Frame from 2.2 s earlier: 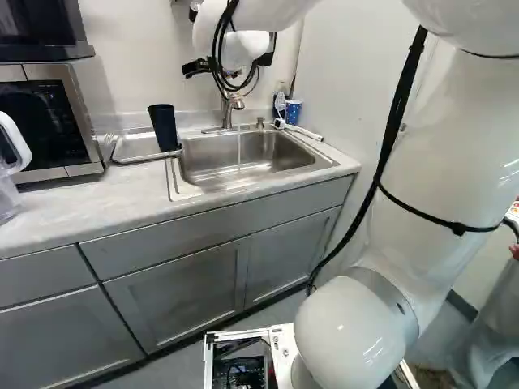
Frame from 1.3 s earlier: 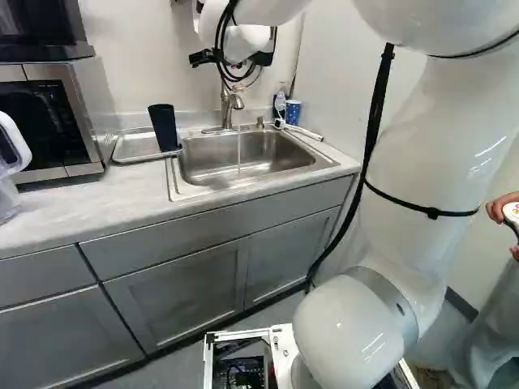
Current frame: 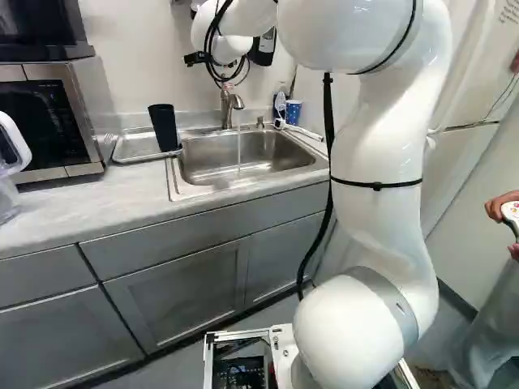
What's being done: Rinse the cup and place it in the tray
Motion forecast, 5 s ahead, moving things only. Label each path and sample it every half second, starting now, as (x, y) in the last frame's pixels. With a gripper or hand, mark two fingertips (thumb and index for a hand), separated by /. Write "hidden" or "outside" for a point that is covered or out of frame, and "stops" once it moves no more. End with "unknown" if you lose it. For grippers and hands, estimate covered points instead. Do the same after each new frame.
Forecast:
black robot gripper: (189, 66)/(226, 65) (189, 66)/(226, 65) (189, 67)/(226, 66) (189, 68)/(226, 66) (189, 70)/(226, 68) (189, 74)/(226, 71) (190, 78)/(227, 74) (188, 77)/(226, 74) (186, 75)/(224, 73) (180, 75)/(218, 73) (174, 79)/(213, 77)

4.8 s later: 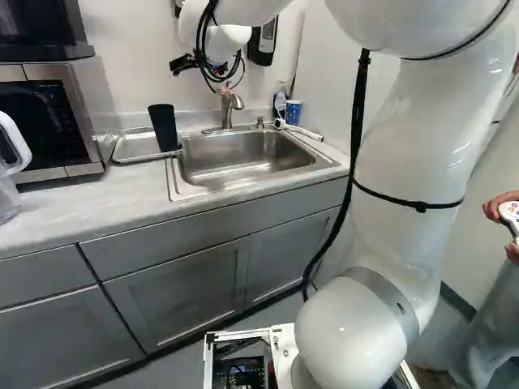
metal faucet handle: (227, 88) (227, 88) (227, 88) (227, 88) (227, 88) (227, 88) (227, 88) (228, 88) (225, 86) (221, 84) (217, 83)
white game controller: (513, 216) (513, 216) hidden hidden hidden hidden hidden hidden hidden (449, 193) (442, 196)
black robot gripper: (174, 76)/(213, 74) (174, 85)/(213, 82) (186, 101)/(225, 98) (199, 112)/(239, 108) (214, 114)/(254, 111) (219, 114)/(260, 111) stops
human hand on the left: (512, 199)/(495, 218) (513, 199)/(496, 220) outside outside outside outside outside outside (462, 189)/(451, 197) (444, 178)/(428, 193) (436, 182)/(421, 197)
human hand on the right: (516, 243)/(505, 247) (515, 242)/(504, 247) outside outside outside outside outside outside outside (455, 185)/(463, 196) (449, 193)/(452, 204)

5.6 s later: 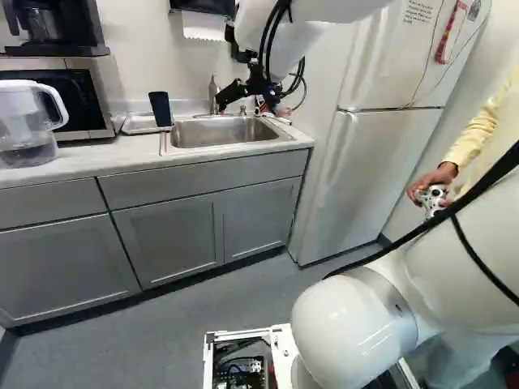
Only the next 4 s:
black robot gripper: (221, 113)/(261, 111) (221, 113)/(261, 111) (223, 117)/(263, 115) (228, 124)/(267, 121) (235, 133)/(273, 131) (244, 147)/(282, 146) (253, 162)/(290, 162) (259, 174)/(295, 175) (261, 179)/(298, 182)

